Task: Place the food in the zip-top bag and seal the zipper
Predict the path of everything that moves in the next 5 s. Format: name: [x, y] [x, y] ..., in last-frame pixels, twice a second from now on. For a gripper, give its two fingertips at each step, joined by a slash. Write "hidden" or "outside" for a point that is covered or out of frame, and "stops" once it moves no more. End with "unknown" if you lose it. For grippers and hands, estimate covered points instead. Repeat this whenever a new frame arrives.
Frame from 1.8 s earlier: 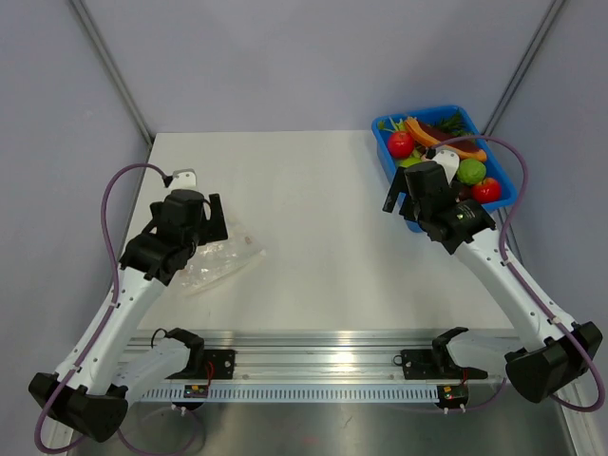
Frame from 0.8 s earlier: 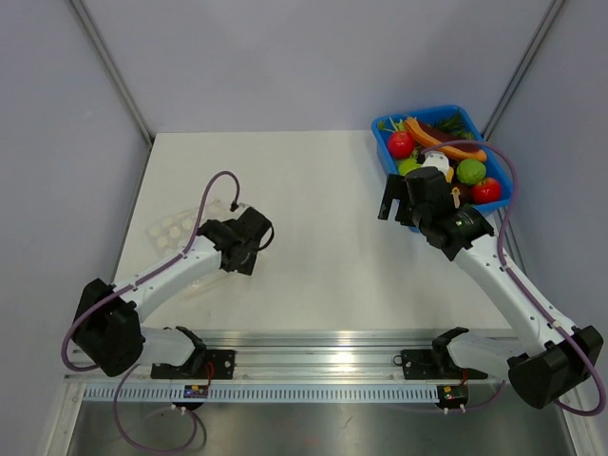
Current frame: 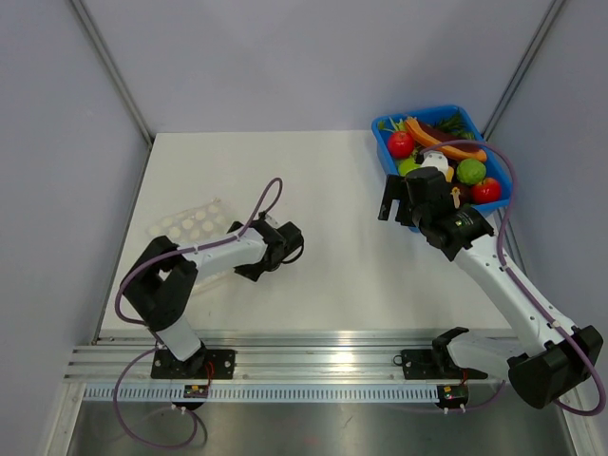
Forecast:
clear dotted zip-top bag: [203, 244] [203, 244] [203, 244] [203, 244] [203, 244] [202, 241] [201, 238] [203, 237] [204, 236] [203, 236] [200, 232]
robot's left gripper: [213, 254]/[236, 269] [220, 245]/[250, 256] [194, 220]/[232, 214] [170, 225]/[210, 212] [169, 226]/[209, 215] [170, 223]/[209, 213] [178, 216]/[218, 210] [176, 216]/[215, 211] [196, 247]/[230, 250] [214, 255]/[241, 266] [214, 247]/[232, 257]
robot's right gripper: [384, 206]/[419, 210] [381, 214]/[415, 220] [299, 261]/[328, 251] [247, 275]/[268, 252] [231, 266]/[249, 242] [243, 247]/[265, 227] [236, 270]/[260, 253] [238, 241]/[264, 231] [294, 230]/[323, 225] [307, 231]/[336, 226] [312, 234]/[342, 228]

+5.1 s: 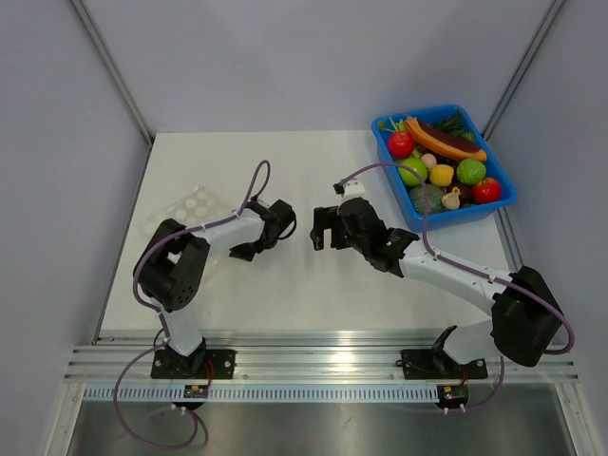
clear dotted zip-top bag: [199, 231] [195, 227] [189, 224] [182, 218] [179, 217] [176, 217] [170, 214] [193, 199] [236, 212] [242, 214] [245, 216]
robot's left gripper: [215, 245]/[230, 253] [214, 236]/[233, 247] [211, 232]/[223, 239] [216, 224]/[216, 224] [195, 227]/[217, 240] [192, 226]/[208, 237] [197, 225]/[203, 229] [210, 218]/[210, 218] [246, 216]/[246, 216] [256, 220]/[256, 220] [252, 224]/[252, 224]
robot's right gripper: [312, 234]/[342, 228] [312, 234]/[342, 228] [313, 234]/[343, 228] [314, 234]/[344, 228] [314, 235]/[344, 229] [313, 233]/[342, 227] [312, 234]/[341, 228] [315, 237]/[344, 231] [293, 231]/[322, 224] [263, 224]/[292, 219] [274, 220]/[274, 220]

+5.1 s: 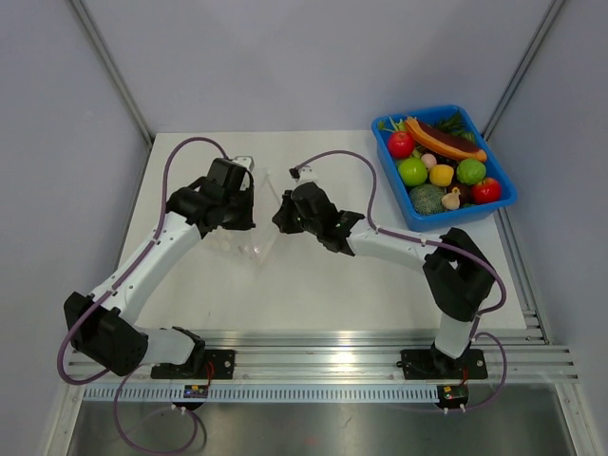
clear dotted zip-top bag: [245, 217] [252, 215] [260, 215] [267, 215] [287, 211] [293, 227] [294, 230] [295, 231] [295, 231] [296, 231] [304, 223]
robot's left gripper: [252, 223]/[252, 223] [251, 220]/[267, 222] [254, 217]/[277, 220] [263, 218]/[278, 221] [285, 215]/[285, 215] [305, 224]/[305, 224] [309, 224]/[309, 224] [312, 223]/[312, 223] [312, 226]/[312, 226] [311, 226]/[311, 226] [314, 222]/[314, 222]
robot's right gripper: [275, 219]/[275, 219] [281, 219]/[281, 219] [286, 224]/[286, 224] [291, 224]/[291, 224] [323, 213]/[323, 213] [333, 226]/[340, 226] [345, 216]/[372, 214] [391, 185]/[421, 191] [393, 181]/[423, 189] [415, 177]/[444, 188] [411, 174]/[440, 186]

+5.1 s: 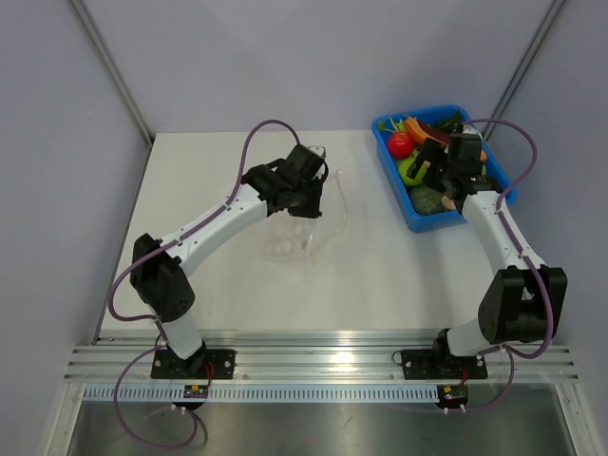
clear dotted zip-top bag: [307, 219] [321, 200] [316, 203] [311, 207] [311, 207] [322, 207] [339, 209] [350, 208] stops
green apple: [412, 172] [412, 172] [412, 172] [412, 172] [414, 170] [421, 168] [424, 170] [405, 178] [387, 190] [385, 199] [356, 211]
robot's left gripper: [317, 215]/[317, 215] [329, 197]/[329, 197] [325, 194]/[325, 194] [324, 198]/[324, 198] [325, 200]/[325, 200] [341, 202]/[341, 202] [360, 199]/[360, 199] [367, 197]/[367, 197] stops
robot's right gripper: [410, 170]/[438, 183] [405, 163]/[429, 179] [405, 162]/[428, 180] [403, 161]/[425, 178] [406, 163]/[426, 178] [415, 158]/[437, 173] [421, 157]/[443, 172] [405, 167]/[427, 179] [374, 184]/[398, 193] [375, 191]/[401, 201] [375, 192]/[403, 201]

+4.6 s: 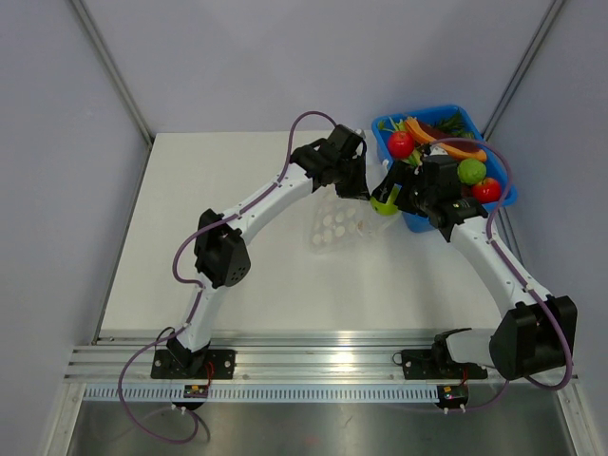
clear dotted zip-top bag: [354, 209] [353, 206] [357, 204] [359, 206] [358, 207] [351, 205] [348, 196] [339, 190] [332, 189] [339, 194] [348, 198]
green apple: [386, 200] [345, 215] [337, 226] [343, 234] [342, 237] [330, 234] [337, 226] [325, 215] [315, 208] [320, 212] [323, 215]
garlic bulb: hidden hidden hidden hidden hidden [451, 199] [451, 199] [451, 199] [450, 199] [446, 195] [443, 187]
robot's left gripper: [369, 198]/[369, 198] [369, 198]/[369, 198] [367, 195]/[367, 195] [344, 201]/[363, 204] [348, 208]/[350, 209] [342, 202]/[342, 202] [333, 192]/[333, 192] [321, 177]/[321, 177] [316, 180]/[316, 180] [338, 189]/[338, 189] [351, 192]/[351, 192]
robot's right gripper: [374, 193]/[402, 202] [377, 190]/[405, 200] [388, 197]/[405, 203] [390, 204]/[390, 204] [386, 203]/[386, 203] [386, 208]/[386, 208] [403, 180]/[428, 187] [435, 180]/[462, 193] [438, 192]/[461, 204] [446, 191]/[456, 196] [442, 181]/[452, 186]

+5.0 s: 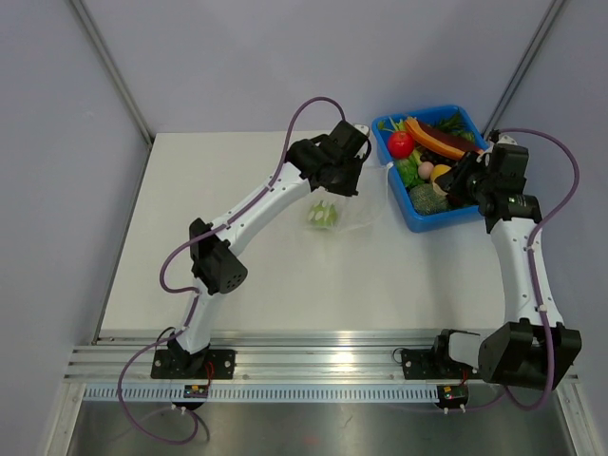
clear dotted zip-top bag: [348, 198] [344, 197] [345, 202] [339, 197] [331, 189] stops
green apple: [323, 215] [323, 214] [330, 229] [323, 224] [311, 213] stops
garlic bulb: [442, 186] [376, 185] [353, 208] [341, 207] [331, 199] [327, 196] [329, 201] stops
round green cabbage: hidden [471, 171] [471, 171] hidden hidden hidden [470, 172] [468, 170] [463, 165] [439, 167] [412, 172]
robot's left gripper: [351, 192]/[351, 192] [348, 193]/[348, 193] [344, 189]/[344, 189] [335, 185]/[335, 185] [322, 176]/[322, 176] [316, 169]/[316, 169] [321, 175]/[321, 175] [324, 178]/[324, 178] [328, 181]/[328, 181] stops
robot's right gripper: [439, 180]/[448, 185] [373, 180]/[382, 182] [355, 183]/[380, 189] [408, 166]/[431, 174] [443, 173]/[472, 189] [457, 174]/[485, 191] [460, 167]/[486, 184] [463, 168]/[480, 179] [465, 162]/[481, 173] [427, 159]/[438, 166] [404, 167]/[425, 178]

